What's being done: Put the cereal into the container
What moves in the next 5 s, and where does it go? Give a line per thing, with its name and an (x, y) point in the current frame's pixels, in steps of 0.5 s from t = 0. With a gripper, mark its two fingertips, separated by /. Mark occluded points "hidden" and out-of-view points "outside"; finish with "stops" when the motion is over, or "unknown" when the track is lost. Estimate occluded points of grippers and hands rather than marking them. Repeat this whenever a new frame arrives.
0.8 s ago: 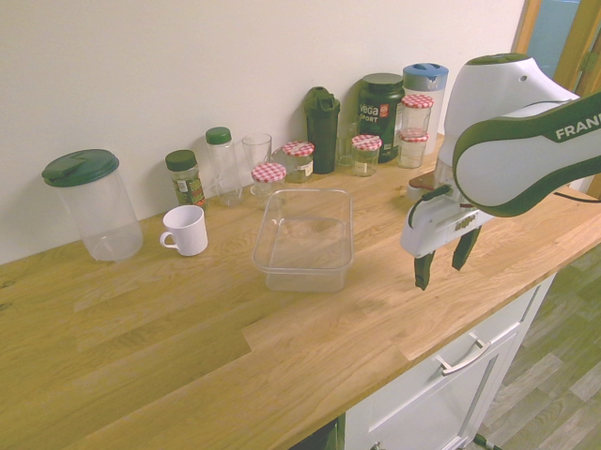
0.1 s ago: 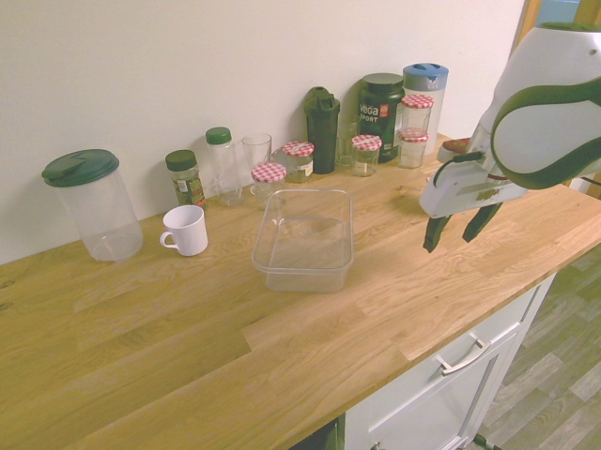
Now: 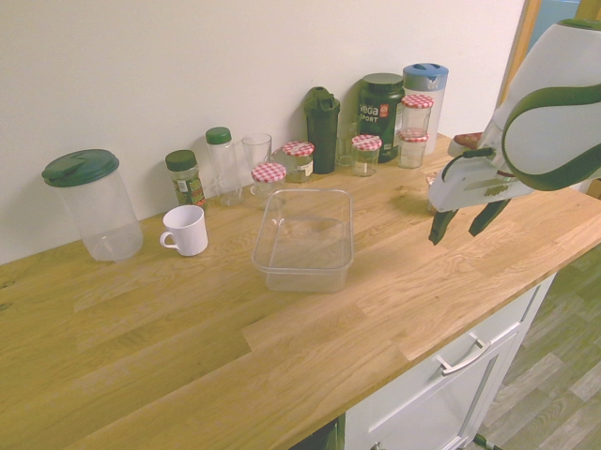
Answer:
small cereal cup: (447, 195) (447, 195) (447, 195) (444, 192) (441, 188) (437, 186) (434, 184) (432, 180) (429, 177) (407, 183) (350, 208)
robot gripper: (435, 244)/(472, 234) (447, 208)/(488, 208) (439, 197)/(478, 198) (430, 196)/(468, 196) (422, 193)/(459, 193) (419, 191)/(454, 190) (416, 190)/(450, 188) (414, 186)/(448, 183) (413, 181)/(446, 179) (393, 189)/(424, 181) (336, 221)/(365, 203)

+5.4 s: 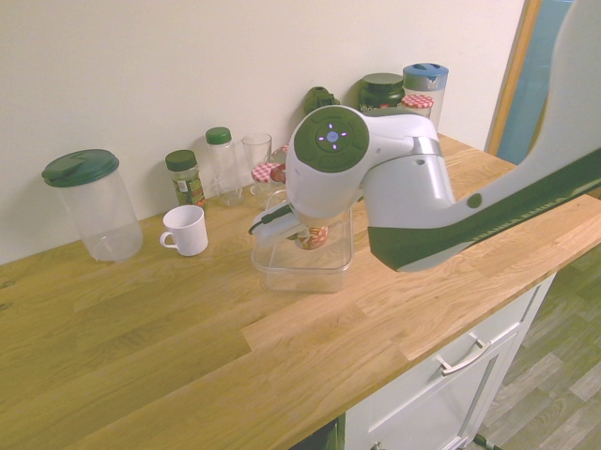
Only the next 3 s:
small cereal cup: (310, 231) (306, 245) (312, 247) (318, 249) (316, 252) (317, 268) (317, 268)
clear rectangular plastic container: (304, 241) (304, 241) (304, 241) (304, 241) (305, 244) (305, 258) (305, 258)
robot gripper: (297, 244)/(324, 227) (289, 254)/(322, 238) (296, 256)/(330, 240) (303, 259)/(337, 243) (297, 275)/(338, 257) (300, 287)/(343, 268) (300, 286)/(341, 263)

